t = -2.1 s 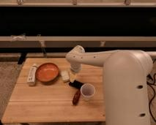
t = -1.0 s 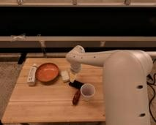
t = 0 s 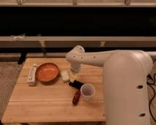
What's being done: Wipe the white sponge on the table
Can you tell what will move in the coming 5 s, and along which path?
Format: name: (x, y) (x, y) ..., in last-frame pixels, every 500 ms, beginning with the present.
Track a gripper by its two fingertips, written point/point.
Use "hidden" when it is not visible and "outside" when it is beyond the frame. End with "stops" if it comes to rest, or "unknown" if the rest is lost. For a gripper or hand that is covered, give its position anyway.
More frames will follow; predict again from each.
white sponge: (65, 76) (65, 76) (65, 76) (65, 76) (65, 76) (67, 76) (69, 74) (72, 70) (75, 70) (79, 72) (79, 75)
robot's right gripper: (71, 81)/(79, 70) (71, 81)/(79, 70) (68, 81)/(76, 70) (62, 80)/(70, 69) (61, 80)/(68, 71) (65, 77)/(67, 75) (67, 72)/(68, 72) (69, 70)/(70, 69) (73, 70)/(74, 69) (79, 70)/(79, 70) (80, 74)/(80, 74)

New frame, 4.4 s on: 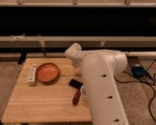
white sponge: (79, 71) (79, 74) (78, 77) (74, 78) (72, 78) (68, 74) (67, 71) (68, 69) (71, 69) (74, 69) (77, 70)
black rectangular block: (76, 84) (76, 84) (76, 84) (75, 84) (73, 84) (70, 82) stops
robot's right gripper: (78, 70)/(78, 69) (80, 73)/(80, 73) (78, 76)/(78, 75) (71, 77)/(71, 77) (70, 78)/(71, 77) (64, 74)/(64, 73) (65, 71)/(65, 70) (66, 68)/(66, 68) (68, 68)/(69, 67) (73, 69)/(73, 68) (75, 69)/(75, 69)

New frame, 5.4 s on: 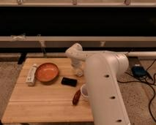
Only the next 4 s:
white sponge: (79, 72) (79, 75) (75, 76) (69, 77) (66, 76) (69, 71) (72, 71) (75, 71) (77, 72)
black rectangular block: (69, 82) (69, 82) (65, 82) (61, 82) stops
robot's right gripper: (77, 71)/(77, 71) (77, 74)/(78, 74) (73, 76)/(74, 76) (67, 77)/(67, 76) (64, 75)/(65, 75) (67, 71)/(67, 70) (70, 71)/(73, 67) (71, 74)/(77, 64) (71, 75)/(78, 64)

